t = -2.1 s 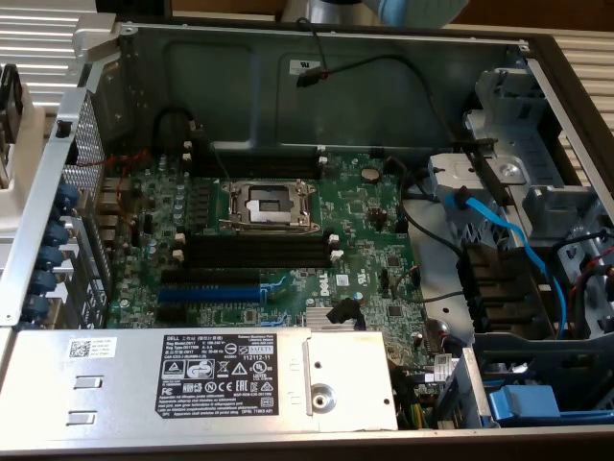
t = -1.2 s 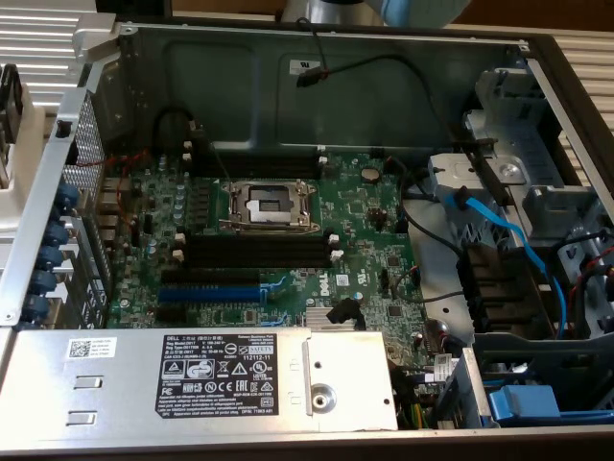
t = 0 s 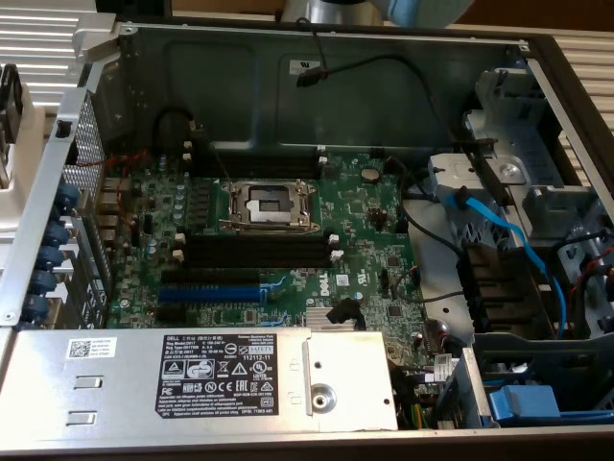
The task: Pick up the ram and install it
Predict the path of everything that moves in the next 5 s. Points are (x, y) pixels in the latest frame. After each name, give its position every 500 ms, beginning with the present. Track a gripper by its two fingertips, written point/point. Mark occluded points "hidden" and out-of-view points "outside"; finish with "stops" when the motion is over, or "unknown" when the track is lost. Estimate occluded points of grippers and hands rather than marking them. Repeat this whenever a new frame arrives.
green RAM stick: hidden hidden hidden hidden hidden hidden hidden (21, 1) (32, 2) (45, 3) (58, 4)

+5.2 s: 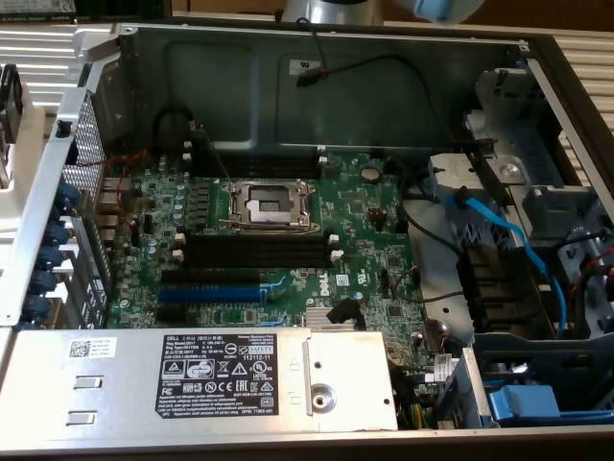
green RAM stick: (63, 5) (87, 6) (109, 8) (124, 7) (138, 6) (153, 6) (167, 5) (178, 7) (189, 9) (200, 12) (210, 14)
gripper: outside outside outside outside outside outside outside outside outside outside (222, 3)/(222, 5)

